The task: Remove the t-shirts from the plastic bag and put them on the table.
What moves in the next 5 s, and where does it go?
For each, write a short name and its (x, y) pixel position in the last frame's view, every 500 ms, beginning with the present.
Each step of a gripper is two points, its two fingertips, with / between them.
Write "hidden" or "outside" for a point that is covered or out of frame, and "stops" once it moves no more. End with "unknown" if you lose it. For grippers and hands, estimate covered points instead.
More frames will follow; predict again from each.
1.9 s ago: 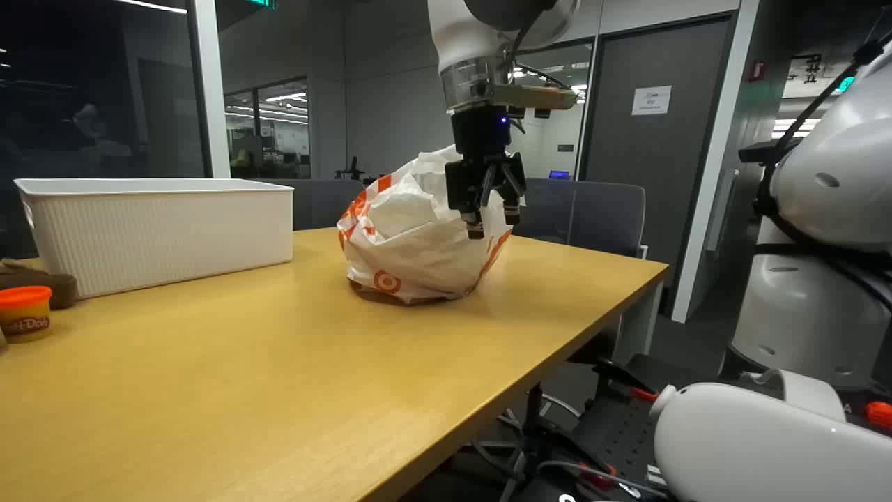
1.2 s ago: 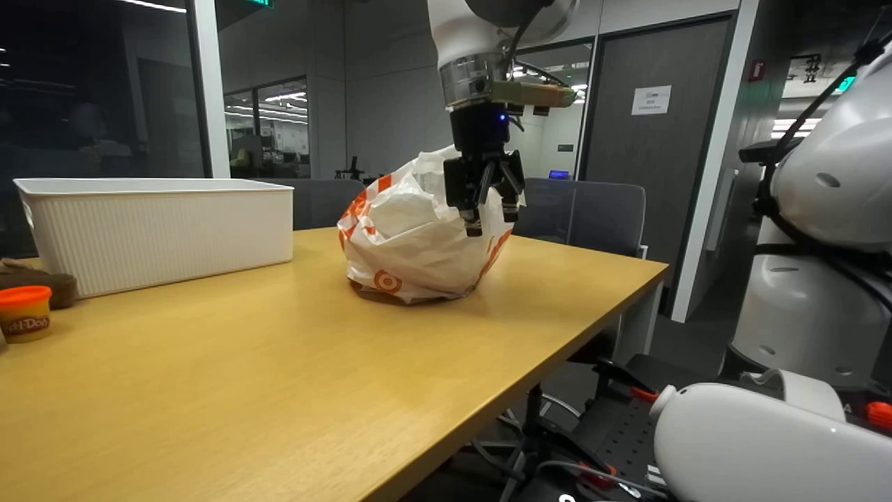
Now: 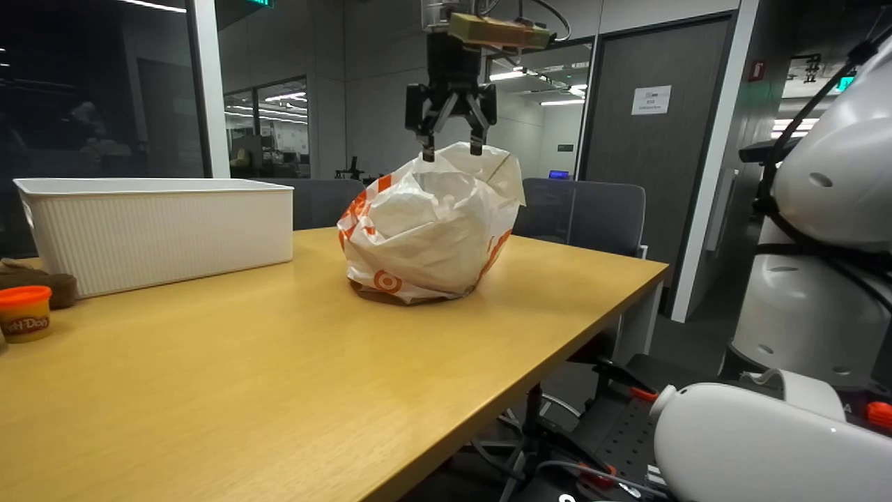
white and red plastic bag: (429, 229) (429, 229) (429, 229) (429, 229) (429, 229) (429, 229) (429, 229) (429, 229) (429, 229) (440, 223) (449, 218)
gripper: (475, 155)/(432, 162) (482, 173)/(436, 180) (477, 172)/(431, 174) (486, 188)/(440, 192) (478, 206)/(434, 210) (458, 226)/(415, 227) (457, 233)/(423, 240) (439, 242)/(428, 243) (436, 243)/(433, 243) (442, 200)/(439, 200) (479, 120)/(476, 121)

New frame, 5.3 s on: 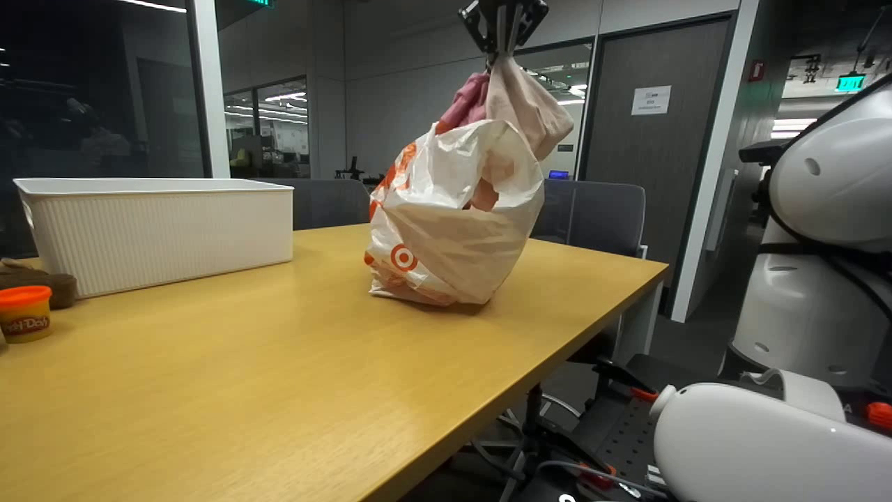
white and red plastic bag: (454, 216) (488, 168) (482, 193) (461, 220) (443, 214) (442, 204) (448, 205) (457, 209) stops
pale peach t-shirt: (514, 139) (532, 67) (514, 96) (500, 115) (506, 92) (488, 94) (479, 86) (473, 75) (431, 44) (396, 90) (391, 172)
pink and orange t-shirt: (463, 148) (479, 81) (466, 111) (448, 134) (444, 115) (436, 108) (424, 96) (411, 82) (359, 42) (317, 89) (308, 182)
gripper: (496, 72)/(493, 72) outside (498, 40)/(494, 40) (478, 57)/(475, 56) (486, 28)/(483, 27) (471, 29)/(467, 28) (470, 29)/(467, 28) (456, 2)/outside outside outside (365, 105)/(361, 103)

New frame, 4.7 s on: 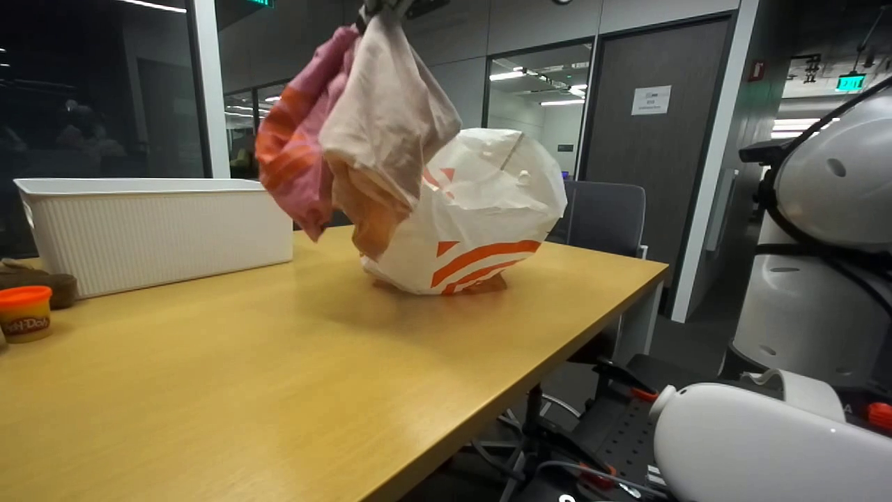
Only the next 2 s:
pale peach t-shirt: (386, 135) (396, 205) (402, 260) (403, 292) (405, 324)
pink and orange t-shirt: (305, 138) (310, 220) (311, 277) (309, 296) (306, 316)
gripper: (366, 37)/(363, 35) (362, 132)/(359, 130) (374, 144)/(348, 135) (429, 102)/(376, 83) (490, 78)/(438, 64)

